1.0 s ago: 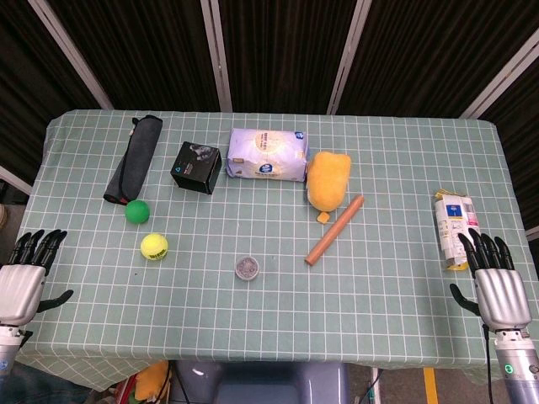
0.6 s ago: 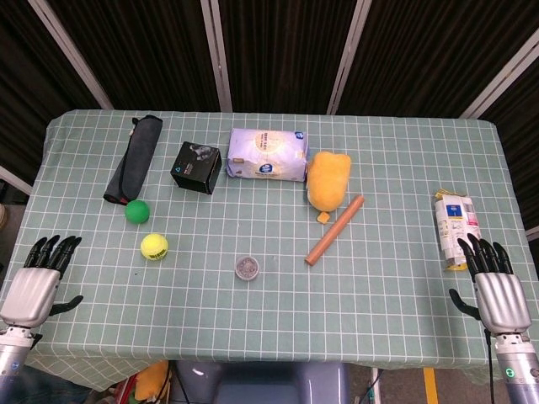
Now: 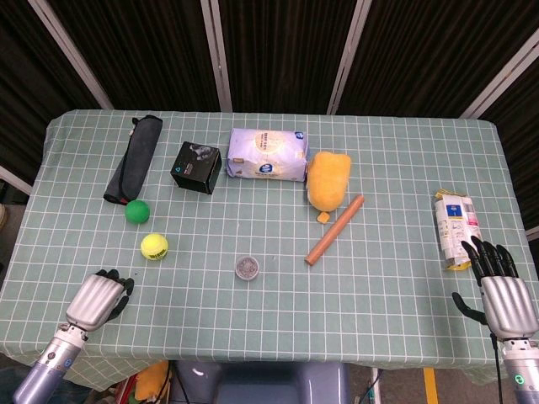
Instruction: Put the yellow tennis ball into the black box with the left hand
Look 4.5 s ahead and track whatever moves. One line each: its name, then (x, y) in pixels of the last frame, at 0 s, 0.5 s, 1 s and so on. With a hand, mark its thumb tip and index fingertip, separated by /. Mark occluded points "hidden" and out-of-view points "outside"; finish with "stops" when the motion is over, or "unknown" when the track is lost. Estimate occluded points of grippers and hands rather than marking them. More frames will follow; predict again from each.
yellow tennis ball: (154, 247) (154, 247) (154, 247) (157, 243) (165, 233) (175, 221) (185, 210) (194, 196) (194, 185) (199, 174)
left robot hand: (127, 298)/(130, 290) (151, 295)/(157, 284) (157, 286)/(163, 273) (156, 279)/(165, 263) (162, 271)/(175, 250) (170, 260)/(184, 236) (177, 249)/(191, 223) (182, 239)/(197, 208) (181, 226)/(195, 194) (180, 217)/(192, 184)
right robot hand: (454, 294)/(462, 242) (455, 293)/(464, 241) (459, 290)/(470, 238) stops

